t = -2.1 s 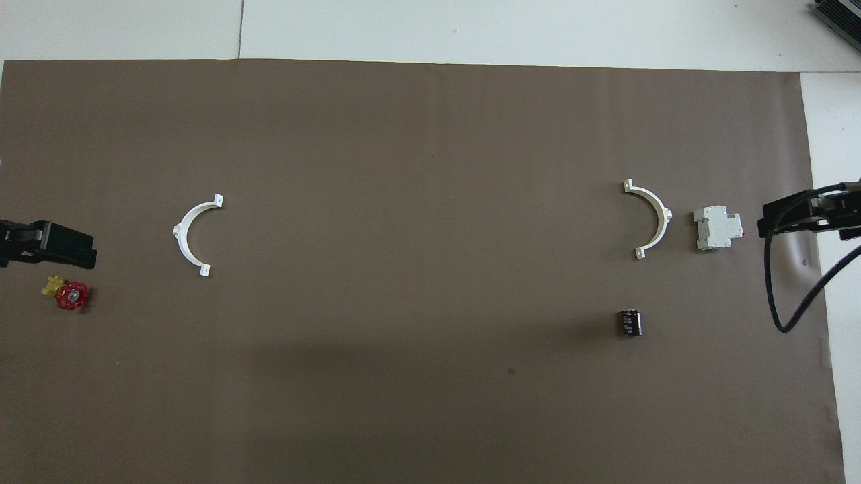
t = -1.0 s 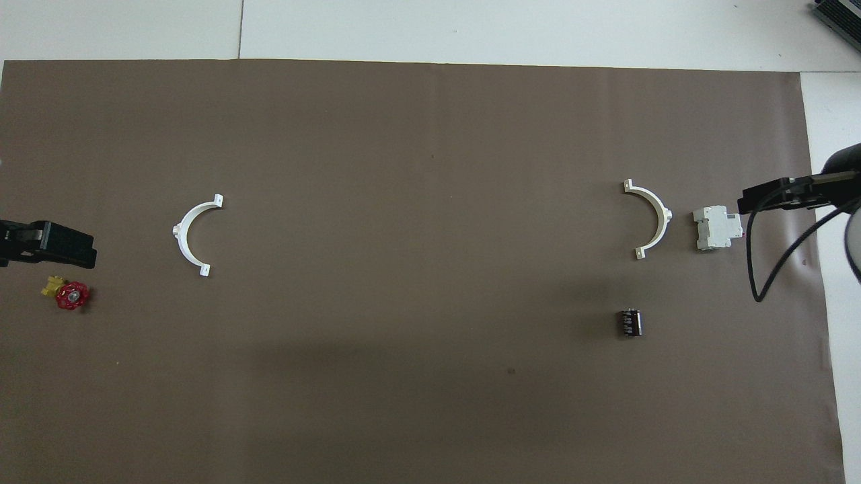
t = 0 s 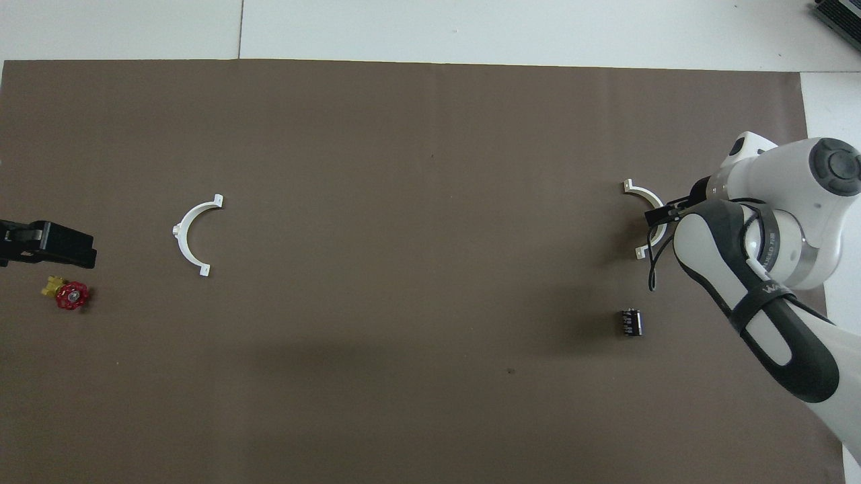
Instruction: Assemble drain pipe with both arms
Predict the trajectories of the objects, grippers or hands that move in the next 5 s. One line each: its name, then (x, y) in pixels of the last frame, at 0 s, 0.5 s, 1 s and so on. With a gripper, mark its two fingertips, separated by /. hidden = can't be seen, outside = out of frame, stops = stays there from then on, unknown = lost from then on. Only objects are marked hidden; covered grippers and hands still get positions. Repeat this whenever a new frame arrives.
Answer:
white half-ring pipe clamp: (648, 219) (648, 219) (627, 206) (537, 200) (464, 223) (443, 240) (436, 249) stops
robot's left gripper: (85, 256)/(3, 255) (86, 256)/(3, 255) (87, 256)/(3, 255) (83, 255)/(0, 253) (82, 252)/outside (81, 252)/outside (81, 251)/outside (80, 251)/outside (85, 223)/(5, 224) (134, 200)/(72, 204) (184, 232)/(135, 247)
robot's right gripper: (694, 202)/(651, 216) (674, 208)/(647, 218) (655, 202)/(643, 205) (559, 189)/(546, 191) (479, 221)/(466, 223) (463, 233)/(451, 235) (456, 243)/(443, 245) (456, 247)/(435, 251) (497, 222)/(449, 226) (635, 194)/(579, 190) (763, 219)/(699, 213)

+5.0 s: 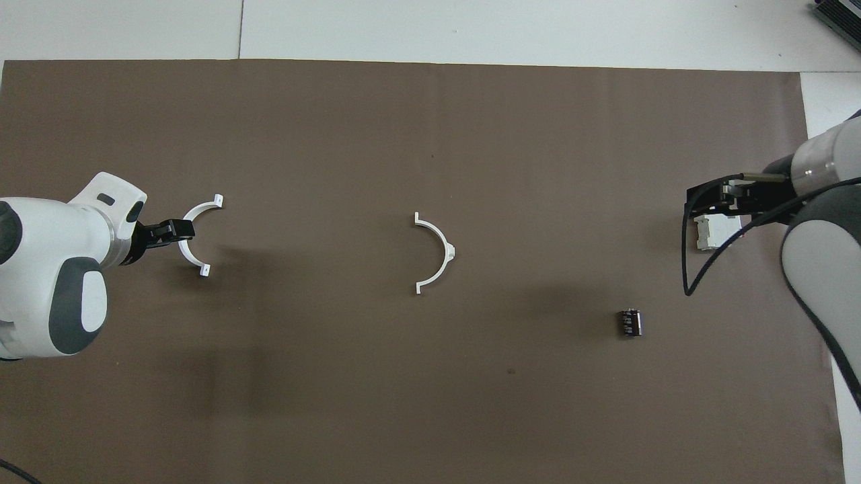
white half-ring pipe clamp: (196, 235) (196, 235) (196, 235) (196, 235) (196, 235) (196, 235) (197, 234) (201, 228) (220, 222) (287, 233) (353, 245)
robot's left gripper: (182, 231)/(133, 245) (197, 209)/(151, 226) (205, 200)/(158, 217) (205, 214)/(160, 230) (206, 223)/(160, 238) (197, 224)/(150, 238) (201, 229)/(157, 242) (187, 235)/(178, 238) (201, 219)/(192, 222) (302, 227)/(293, 231) (352, 248)/(343, 251)
robot's right gripper: (751, 216)/(688, 210) (843, 233)/(765, 229) (838, 231)/(761, 231) (838, 232)/(761, 232) (838, 232)/(761, 233) (838, 232)/(760, 233) (838, 232)/(760, 233) (837, 232)/(760, 232) (827, 232)/(752, 232) stops

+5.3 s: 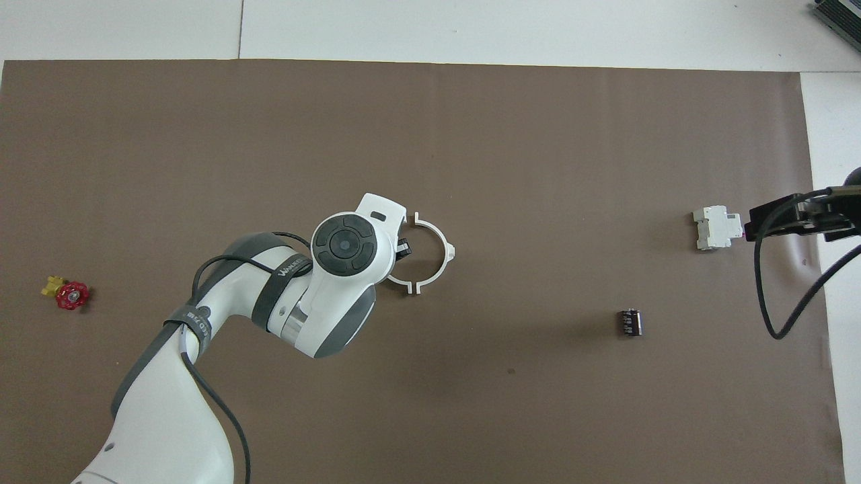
robot's left gripper: (378, 259)/(370, 263) (388, 266)/(380, 269) (388, 263)/(380, 266) (388, 262)/(380, 266) (401, 257)/(367, 272) (402, 252)/(359, 270) (288, 225)/(233, 245) (93, 238)/(22, 251) (91, 254)/(18, 262) (84, 248)/(12, 250) (92, 225)/(17, 224)

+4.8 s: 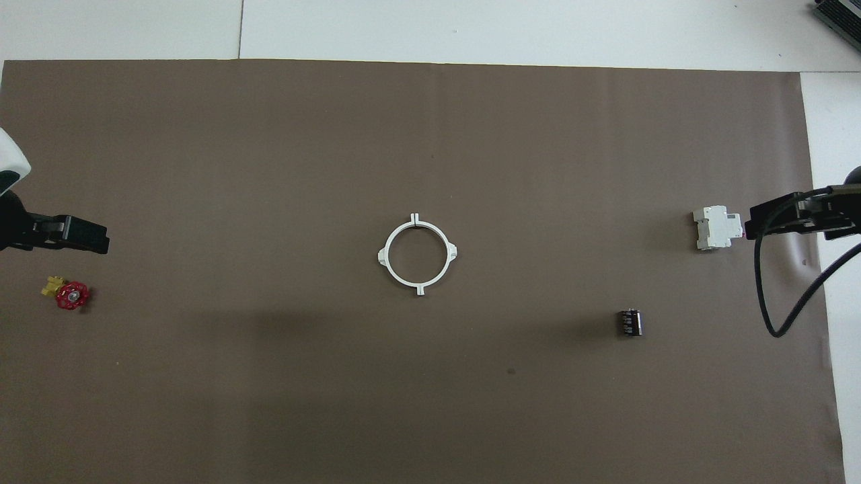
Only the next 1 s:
robot's left gripper: (99, 244)/(28, 241) (84, 219)/(6, 218) (88, 225)/(10, 224)

